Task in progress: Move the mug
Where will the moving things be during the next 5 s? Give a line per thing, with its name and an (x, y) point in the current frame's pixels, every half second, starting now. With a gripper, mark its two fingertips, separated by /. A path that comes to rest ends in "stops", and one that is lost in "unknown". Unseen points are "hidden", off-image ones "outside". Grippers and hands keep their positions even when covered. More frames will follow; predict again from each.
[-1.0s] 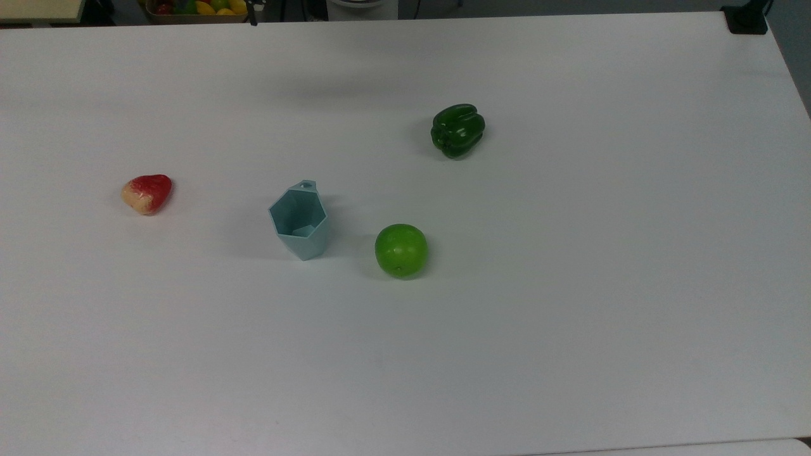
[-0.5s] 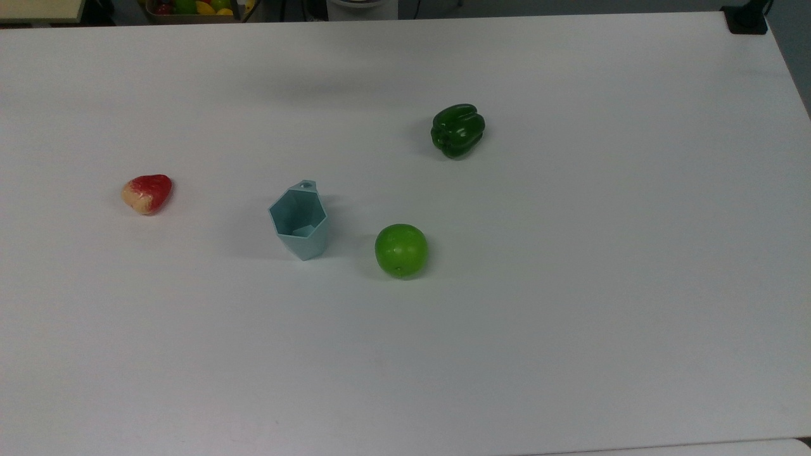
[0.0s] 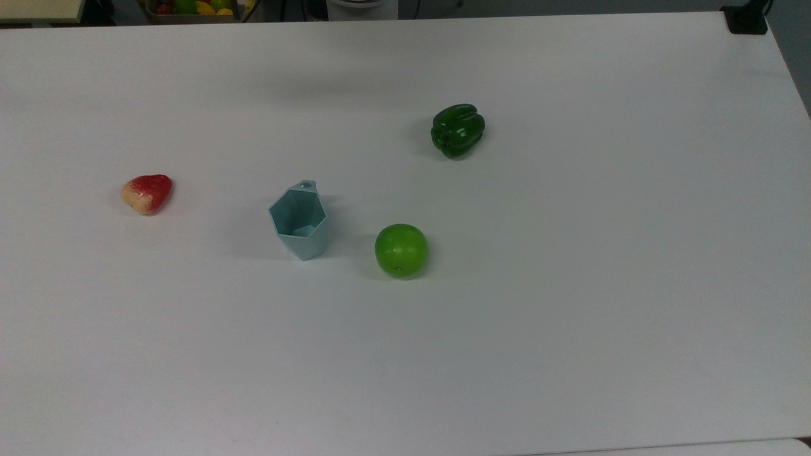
light blue hexagonal mug: (300, 222) (300, 222) (300, 222) (300, 222) (300, 222) (300, 222) (300, 222) (300, 222) (301, 222) (303, 222) (294, 186)
gripper: (172, 2)/(238, 19) (178, 4)/(242, 19) (193, 10)/(256, 21) (205, 75)/(268, 86) (272, 160)/(328, 170) (286, 184)/(335, 192) (292, 184)/(332, 190) (294, 189)/(327, 195) (302, 193)/(326, 196) (310, 194)/(325, 196) (298, 158)/(313, 159)

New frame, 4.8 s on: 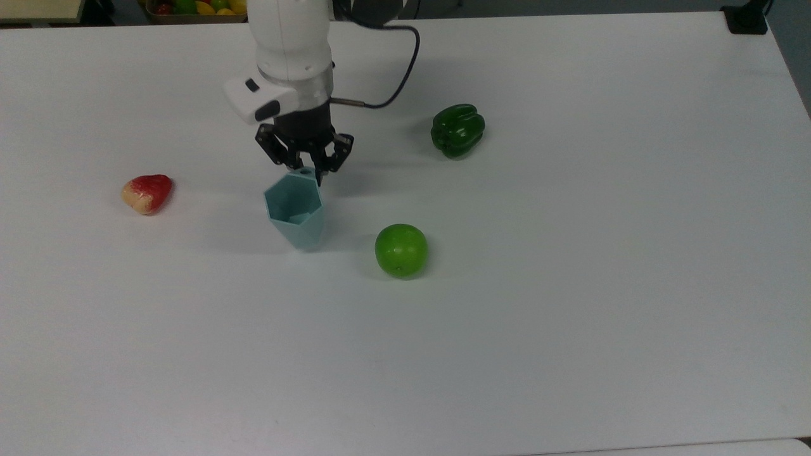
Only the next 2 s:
light blue hexagonal mug: (295, 209) (293, 135) (304, 119) (311, 119) (312, 120)
gripper: (303, 180)/(318, 182) (299, 110)/(314, 111) (309, 92)/(323, 93) (312, 93)/(328, 94) (296, 84)/(347, 88)

